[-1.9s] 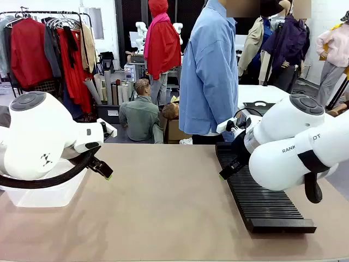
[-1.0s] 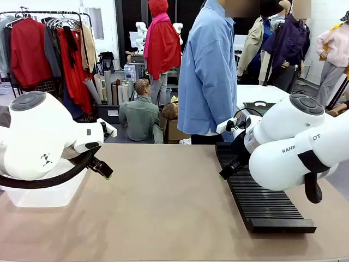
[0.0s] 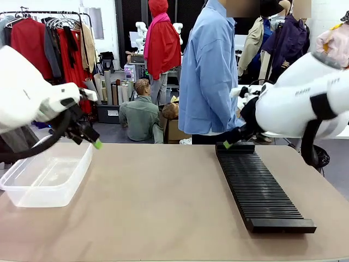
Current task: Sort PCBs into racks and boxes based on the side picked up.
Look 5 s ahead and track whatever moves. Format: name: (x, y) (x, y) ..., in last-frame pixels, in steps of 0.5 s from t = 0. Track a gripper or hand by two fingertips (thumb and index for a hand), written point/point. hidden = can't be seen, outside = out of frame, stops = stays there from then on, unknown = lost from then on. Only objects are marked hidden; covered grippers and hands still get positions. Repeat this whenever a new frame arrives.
black tray: hidden (278, 114) (262, 107) (237, 105) (195, 114) (172, 126) (166, 133) (169, 134) (169, 133) (166, 134) (164, 133)
green circuit board: hidden hidden hidden (226, 108) (177, 115) (155, 126) (153, 130) (162, 122) (166, 117) (162, 121) (161, 118)
green circuit board: hidden hidden hidden (237, 104) (201, 113) (180, 126) (176, 132) (179, 133) (179, 132) (175, 132) (173, 132)
hand on the left: outside (284, 123)/(280, 128) (254, 114)/(250, 118) (211, 109)/(207, 113) (154, 112)/(150, 116) (154, 121)/(139, 125) (158, 126)/(146, 127) (162, 116)/(156, 117) (166, 108)/(160, 110) (163, 112)/(156, 114) (162, 110)/(155, 112)
hand on the right: outside outside outside (246, 95)/(251, 96) (225, 105)/(225, 111) (208, 119)/(207, 126) (204, 126)/(203, 134) (206, 126)/(206, 134) (206, 124)/(206, 132) (201, 123)/(201, 130) (200, 122)/(200, 130)
robot's left gripper: (99, 146)/(82, 141) (80, 129)/(65, 131) (61, 103)/(53, 115) (45, 99)/(43, 111) (47, 102)/(44, 114) (47, 102)/(44, 114) (47, 102)/(44, 114) (47, 102)/(44, 114) (47, 102)/(44, 114) (50, 102)/(49, 116) (67, 109)/(68, 124)
robot's right gripper: (244, 144)/(226, 149) (266, 134)/(250, 129) (290, 133)/(278, 121) (296, 131)/(291, 116) (297, 133)/(293, 118) stops

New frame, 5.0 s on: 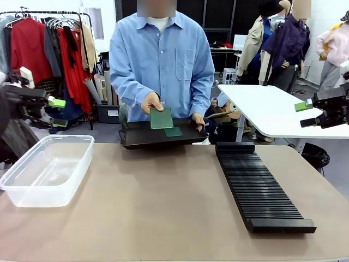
green circuit board: (161, 118) (161, 121) (163, 125) (163, 126) (161, 128) stops
green circuit board: (173, 132) (174, 132) (176, 134) (179, 134) (180, 134) (180, 134) (179, 134) stops
hand on the left: (162, 110)/(155, 112) (162, 112)/(155, 114) (163, 116)/(156, 118) (164, 117)/(157, 119) (163, 119)/(156, 120) (162, 121)/(155, 122) stops
hand on the right: (200, 122)/(200, 130) (200, 123)/(201, 130) (203, 127)/(204, 135) (207, 127)/(207, 135) (208, 127)/(208, 135) (208, 127)/(207, 135) (207, 126)/(207, 135) (206, 126)/(206, 134) stops
robot's left gripper: (67, 109)/(68, 124) (98, 116)/(99, 132) (120, 118)/(119, 133) (137, 120)/(136, 135) (146, 123)/(146, 138) (153, 123)/(153, 138) (156, 124)/(156, 139) (159, 126)/(159, 137) (161, 131)/(161, 134) stops

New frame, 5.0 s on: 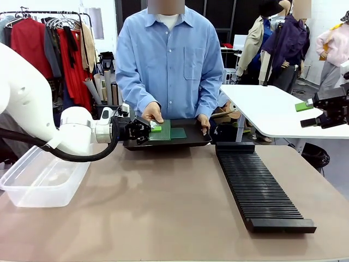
black tray: (167, 134) (167, 134) (166, 134) (165, 135) (166, 134) (168, 131) (171, 130) stops
green circuit board: (160, 130) (160, 130) (160, 130) (159, 130) (145, 128) (127, 127) (103, 126) (78, 134) (64, 142) (62, 145) (60, 148)
green circuit board: (177, 133) (177, 133) (176, 133) (175, 134) (176, 133) (178, 131) (181, 129) stops
hand on the left: (162, 122)/(154, 122) (161, 118)/(154, 120) outside outside outside outside (132, 122)/(130, 128) (135, 122)/(134, 130) stops
hand on the right: (204, 126)/(204, 134) (204, 126)/(204, 134) (203, 126)/(203, 134) (202, 127)/(202, 135) (203, 126)/(203, 134) (205, 124)/(205, 132) (209, 123)/(208, 131) stops
robot's left gripper: (161, 132)/(161, 133) (161, 132)/(161, 133) (161, 132)/(161, 133) (161, 132)/(161, 133) (156, 128)/(156, 129) (137, 124)/(137, 125) (107, 127)/(107, 127) (80, 136)/(80, 136) (62, 143)/(62, 144) (63, 142)/(62, 142) (62, 146)/(61, 146)

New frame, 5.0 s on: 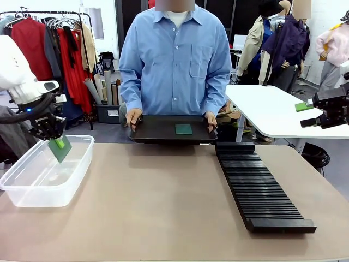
green circuit board: (60, 148) (63, 158) (63, 165) (64, 168) (64, 173) (64, 177) stops
green circuit board: (184, 129) (184, 129) (185, 129) (185, 130) (183, 129) (185, 129) (185, 131) (187, 128) (190, 127) (188, 125) (185, 118)
hand on the right: (211, 123)/(210, 131) (212, 124)/(211, 131) (212, 124)/(212, 132) (211, 123)/(212, 131) (207, 119)/(217, 129) (181, 121)/(199, 127) (179, 124)/(196, 128) (181, 123)/(195, 125) (185, 122)/(194, 122) (185, 117)/(182, 117) (182, 111)/(181, 110)
robot's left gripper: (62, 146)/(61, 146) (65, 157)/(64, 157) (64, 164)/(63, 164) (66, 166)/(65, 166) (70, 162)/(59, 167) (69, 154)/(47, 161) (70, 148)/(46, 155) (70, 149)/(46, 156) (70, 149)/(46, 156) (71, 148)/(47, 155) (77, 123)/(62, 136)

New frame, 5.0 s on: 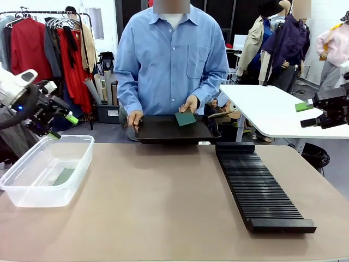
black tray: (178, 129) (174, 129) (168, 129) (166, 130) (165, 130) (167, 131) (170, 132) (173, 132) stops
green circuit board: (185, 118) (182, 103) (178, 107) (171, 117) (170, 118) (170, 119) (171, 121) (172, 122) stops
hand on the left: (136, 124)/(136, 131) (133, 124)/(133, 131) (128, 125)/(128, 131) (125, 125)/(125, 131) (125, 127)/(125, 133) (125, 128)/(126, 134) (128, 127)/(129, 134) (131, 127)/(131, 134) (133, 127)/(131, 135) (134, 127)/(131, 135) outside
hand on the right: (182, 111)/(181, 110) (177, 99)/(180, 102) (173, 101)/(179, 104) (169, 108)/(176, 111) (168, 110)/(175, 112) (168, 111)/(175, 112) (170, 112)/(177, 113) (171, 113)/(178, 114) stops
robot's left gripper: (77, 123)/(62, 136) (74, 113)/(72, 130) (72, 106)/(74, 124) (73, 108)/(75, 125) (73, 108)/(74, 126) (84, 109)/(87, 126) (111, 111)/(112, 127) (130, 111)/(130, 127) (144, 112)/(145, 126) (158, 114)/(159, 129) (170, 119)/(169, 132)

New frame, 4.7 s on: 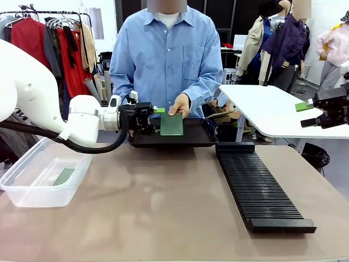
black tray: (173, 133) (173, 133) (173, 133) (172, 133) (172, 133) (172, 133) (170, 132) (168, 131) (165, 131) stops
green circuit board: (172, 124) (172, 124) (173, 124) (173, 123) (171, 124) (171, 124) (171, 124) (171, 124) (166, 122) (153, 118) (128, 124)
hand on the left: (134, 127)/(131, 135) outside outside outside outside outside outside outside outside (119, 128)/(119, 134) (123, 127)/(123, 134)
hand on the right: (170, 115)/(178, 116) (171, 114)/(178, 116) (171, 114)/(179, 116) (171, 114)/(179, 115) (170, 114)/(178, 115) (170, 114)/(178, 115) (185, 114)/(192, 118) (206, 119)/(208, 127) (205, 124)/(201, 132) (204, 123)/(200, 132) (208, 125)/(203, 134)
robot's left gripper: (165, 116)/(165, 130) (170, 119)/(169, 133) (171, 121)/(171, 131) (172, 125)/(172, 128) (171, 126)/(171, 127) (171, 127)/(171, 127) (171, 127)/(171, 127) (171, 127)/(171, 127) (170, 125)/(170, 126) (153, 120)/(153, 120) (134, 120)/(134, 120)

